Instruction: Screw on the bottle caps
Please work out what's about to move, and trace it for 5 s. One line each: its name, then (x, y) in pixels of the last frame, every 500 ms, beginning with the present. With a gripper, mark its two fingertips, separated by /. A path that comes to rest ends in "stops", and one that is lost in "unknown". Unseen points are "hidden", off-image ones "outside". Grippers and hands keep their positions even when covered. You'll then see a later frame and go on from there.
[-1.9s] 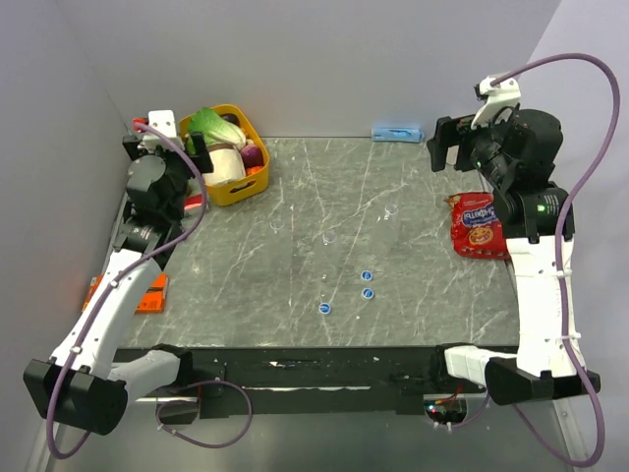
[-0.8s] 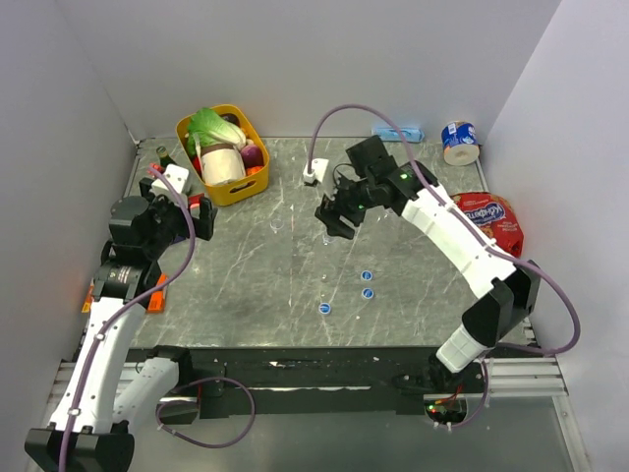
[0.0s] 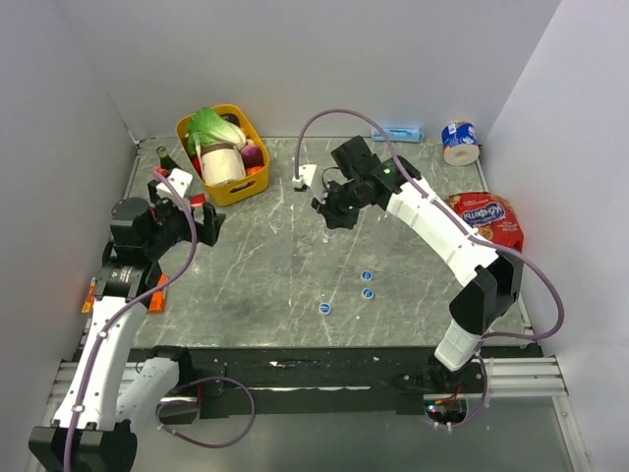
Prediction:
clear plastic bottle: (327, 249) (318, 229) (309, 228) (306, 228) (289, 214) (184, 178) (172, 195) (173, 196) (174, 197) (175, 198) (203, 210)
blue and white bottle cap: (324, 309) (324, 309) (324, 309) (324, 309) (324, 309) (324, 309) hidden hidden hidden hidden (327, 292)
robot's left gripper: (191, 201)/(225, 215) (266, 217)/(281, 250) (300, 222)/(311, 256) (311, 227)/(317, 255) (294, 218)/(302, 241) (187, 175)/(211, 186) (176, 209)/(198, 213) (176, 209)/(198, 213) (178, 213)/(199, 216) (180, 214)/(201, 217) (202, 217)/(220, 228)
robot's right gripper: (330, 226)/(330, 226) (336, 197)/(336, 197) (331, 195)/(331, 195) (331, 200)/(331, 200) (375, 193)/(399, 153) (335, 277)/(332, 256) (330, 303)/(323, 292) (328, 312)/(317, 298) (329, 313)/(320, 303) (329, 315)/(320, 305) (332, 309)/(327, 300)

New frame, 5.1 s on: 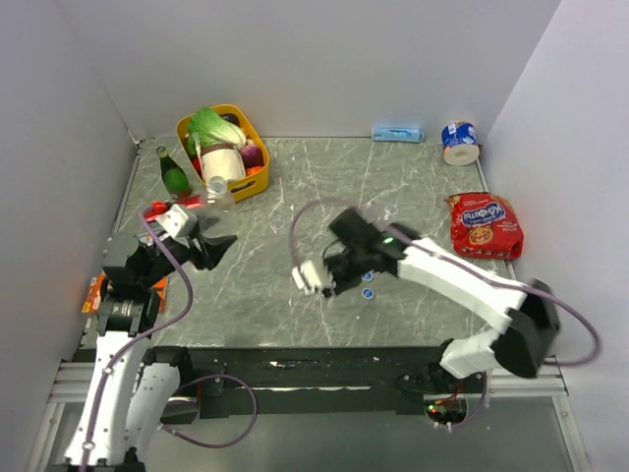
clear plastic bottle: (213, 214) (286, 247) (300, 284) (297, 300) (297, 301) (297, 300) (297, 297) (298, 292) (298, 287) (299, 283) (299, 281)
blue and white bottle cap: (327, 292) (358, 219) (365, 223) hidden hidden hidden hidden hidden hidden hidden hidden
robot's left gripper: (221, 220)/(237, 235) (312, 236)/(318, 259) (313, 287)/(316, 308) (308, 300)/(310, 322) (309, 299)/(311, 321) (307, 296)/(310, 317) (305, 292)/(310, 313) (303, 292)/(310, 310) (304, 290)/(313, 308) (306, 289)/(315, 306) (309, 282)/(318, 300)
robot's right gripper: (331, 288)/(326, 278) (358, 211)/(361, 197) (358, 266)/(355, 253) (331, 286)/(324, 275) (323, 296)/(316, 285) (322, 295)/(315, 284) (320, 288)/(317, 277) (315, 276)/(317, 265) (314, 271)/(318, 262) (314, 270)/(319, 258) (321, 281)/(329, 255)

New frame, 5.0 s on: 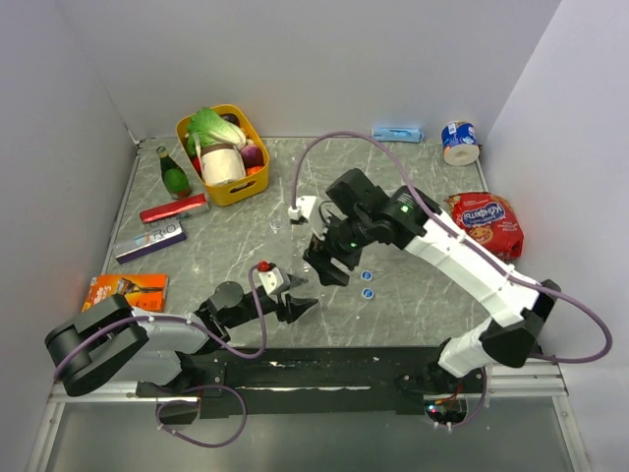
clear plastic bottle: (299, 281) (300, 291) (301, 295) (301, 295) (300, 293) (300, 286) (300, 278) (301, 279) (302, 287) stops
blue and white bottle cap: hidden (322, 272) hidden hidden hidden (317, 268) (316, 257) (322, 259) (323, 271) hidden hidden
robot's left gripper: (309, 282)/(318, 300) (310, 288)/(315, 308) (312, 293)/(314, 314) (313, 291)/(315, 313) (312, 290)/(315, 311) (307, 283)/(313, 302) (304, 277)/(313, 293) (307, 275)/(316, 292) (309, 287)/(314, 307) stops
robot's right gripper: (323, 283)/(332, 255) (355, 271)/(351, 239) (342, 296)/(323, 271) (337, 298)/(320, 280) (332, 295)/(324, 287) (321, 274)/(319, 263) (314, 254)/(319, 247) (309, 233)/(328, 211) (351, 301)/(338, 267) (332, 293)/(322, 276) (328, 291)/(322, 279)

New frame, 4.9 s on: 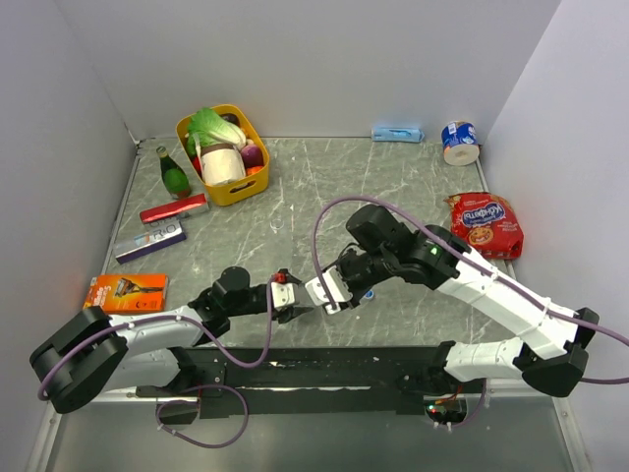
clear plastic bottle: (303, 292) (302, 288) (302, 283) (302, 281) (302, 284) (302, 279) (306, 264) (304, 281) (304, 286) (304, 284) (305, 268)
blue and white bottle cap: hidden hidden hidden (327, 266) hidden hidden hidden (332, 265) hidden hidden (323, 252)
robot's left gripper: (310, 287)/(313, 307) (301, 276)/(312, 292) (306, 272)/(315, 289) (308, 282)/(310, 302) (310, 281)/(311, 302) (307, 277)/(312, 297) (307, 272)/(317, 289) (309, 281)/(313, 301) (310, 283)/(312, 304) (311, 281)/(313, 302) (303, 268)/(313, 285)
robot's right gripper: (329, 291)/(323, 281) (320, 258)/(325, 251) (330, 238)/(339, 209) (343, 283)/(332, 258) (334, 285)/(325, 269) (325, 273)/(323, 261) (320, 245)/(332, 227) (350, 287)/(342, 256) (341, 289)/(328, 264) (336, 288)/(329, 275) (323, 254)/(325, 245)

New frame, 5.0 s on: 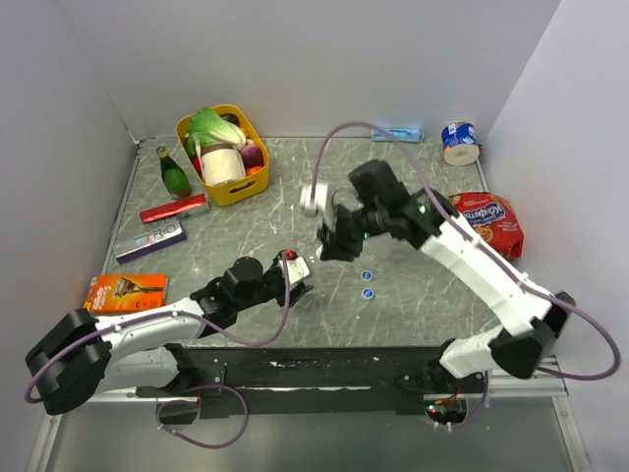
clear plastic bottle: (305, 268) (306, 265) (333, 270) (394, 263) (455, 243) (453, 235) stops
blue and white bottle cap: (322, 253) (325, 246) (350, 253) hidden hidden hidden hidden (461, 224) stops
robot's left gripper: (304, 268)/(313, 286) (301, 271)/(312, 287) (305, 263)/(319, 293) (311, 268)/(320, 300) (311, 268)/(320, 300) (308, 266)/(317, 298) stops
robot's right gripper: (322, 256)/(323, 246) (322, 248)/(328, 244) (347, 252)/(351, 244) (405, 249)/(409, 238) (459, 238)/(467, 232) (457, 224)/(465, 219) (453, 231)/(463, 225) (449, 234)/(468, 223) (399, 208)/(421, 187) (386, 208)/(402, 192) (387, 217)/(397, 207)

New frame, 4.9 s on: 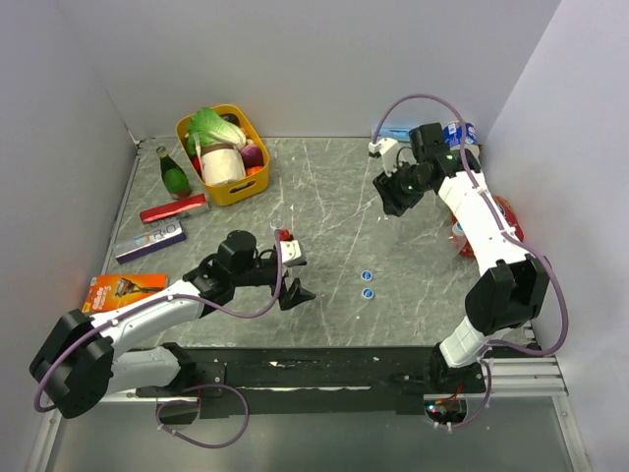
clear plastic bottle: (387, 227) (379, 233) (340, 247) (327, 251) (324, 251) (302, 260) (289, 264) (287, 261) (287, 259) (288, 258) (288, 264)
robot's left gripper: (306, 265)/(315, 296) (308, 259)/(317, 291) (332, 246)/(341, 280) (339, 249)/(347, 282) (340, 255)/(345, 276) (306, 267)/(311, 289) (291, 269)/(298, 289) (290, 269)/(297, 289) (291, 268)/(298, 287) (292, 266)/(300, 286) (292, 273)/(299, 292)
robot's right gripper: (386, 212)/(397, 201) (381, 218)/(387, 210) (361, 234)/(363, 224) (351, 237)/(352, 226) (347, 240)/(349, 218) (373, 273)/(368, 253) (370, 301)/(359, 289) (371, 303)/(361, 292) (373, 303)/(364, 293) (376, 302)/(367, 292) (374, 297)/(368, 288)

